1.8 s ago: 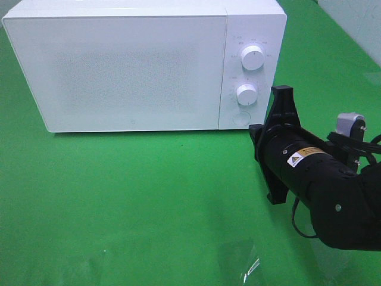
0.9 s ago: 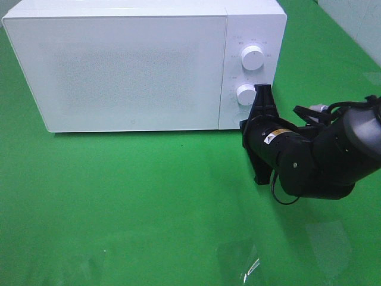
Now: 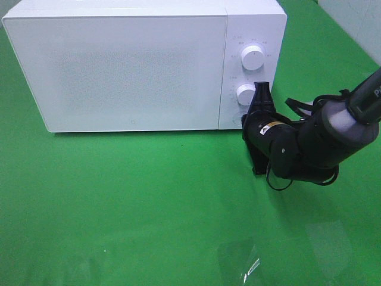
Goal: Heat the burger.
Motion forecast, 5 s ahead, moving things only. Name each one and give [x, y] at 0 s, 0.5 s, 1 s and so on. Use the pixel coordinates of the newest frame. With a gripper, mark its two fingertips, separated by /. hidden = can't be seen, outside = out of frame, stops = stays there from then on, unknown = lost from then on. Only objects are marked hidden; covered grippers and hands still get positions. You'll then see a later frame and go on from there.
white microwave door: [121, 74] [121, 74] [121, 74] [118, 89] [91, 118] [73, 129] stops
right gripper: [243, 117]/[243, 122] [239, 114]/[239, 119] [238, 114]/[238, 119] [239, 114]/[239, 119] [239, 114]/[239, 119] [239, 114]/[239, 119] [239, 114]/[239, 119] [237, 125]/[238, 129] [232, 121]/[233, 125] [204, 100]/[226, 131] [216, 114]/[239, 139]

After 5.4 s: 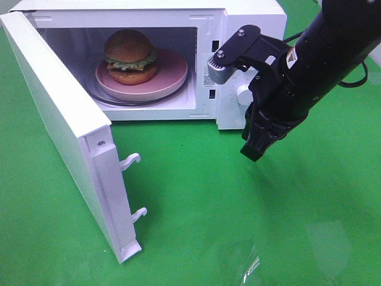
pink plate: [142, 75] [142, 75] [142, 75] [142, 75] [142, 75] [142, 75] [142, 75] [142, 75] [142, 75] [144, 76] [148, 79]
burger: [130, 57] [130, 57] [130, 57] [130, 57] [130, 57] [130, 57] [130, 57] [130, 57] [130, 57] [133, 58] [138, 60]
right gripper: [246, 121]/[247, 154] [257, 115]/[254, 144] [256, 110]/[252, 135] [226, 103]/[225, 129] [193, 93]/[192, 117] [176, 90]/[174, 117] [164, 88]/[161, 117] [160, 87]/[157, 117] [156, 87]/[153, 114] [153, 89]/[151, 109] [154, 96]/[153, 105]

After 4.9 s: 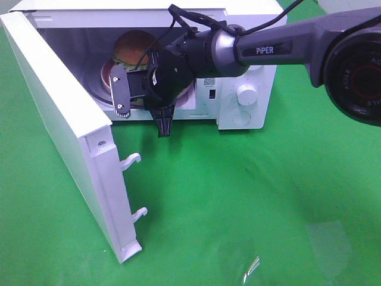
pink plate: [148, 78] [147, 84] [146, 89] [144, 93] [159, 102] [184, 114] [210, 126] [270, 130] [339, 131] [380, 129] hidden
burger: [138, 58] [136, 65] [132, 71] [129, 75] [143, 81] [169, 91] [195, 101] [260, 104] [336, 106] [380, 121] hidden
right gripper: [154, 95]/[153, 104] [154, 101]/[154, 109] [157, 106]/[156, 113] [164, 110]/[163, 118] [189, 120]/[187, 128] [223, 132]/[221, 141] [257, 145]/[255, 154] outside outside outside outside

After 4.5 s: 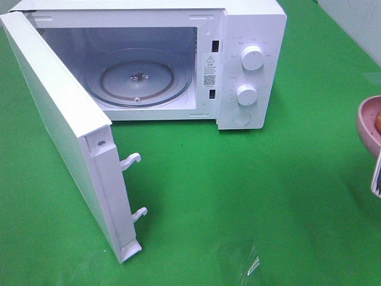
pink plate: [380, 129] hidden hidden hidden hidden hidden [380, 194] stops

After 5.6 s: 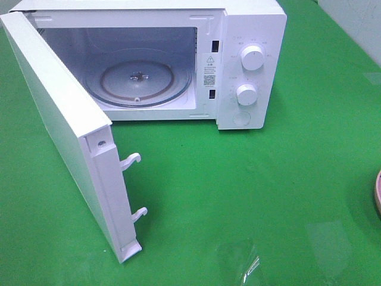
white microwave door: [73, 129] [73, 129] [73, 129] [73, 129] [73, 129] [73, 129] [73, 129] [74, 128] [100, 100] [121, 77] [121, 75]
left gripper: outside outside outside outside outside outside [3, 136]/[5, 144] [40, 102]/[42, 107] [85, 89]/[88, 93] [124, 78]/[128, 80] [137, 75]/[141, 78]

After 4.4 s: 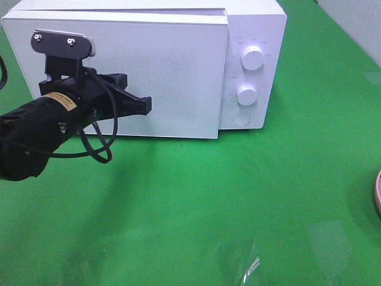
left gripper: [121, 79]/[126, 81] [134, 76]/[139, 78] [147, 73]/[152, 76] [156, 89]/[161, 91] [140, 133]/[146, 138] [76, 148]/[83, 152] [11, 128]/[17, 132] outside outside outside outside

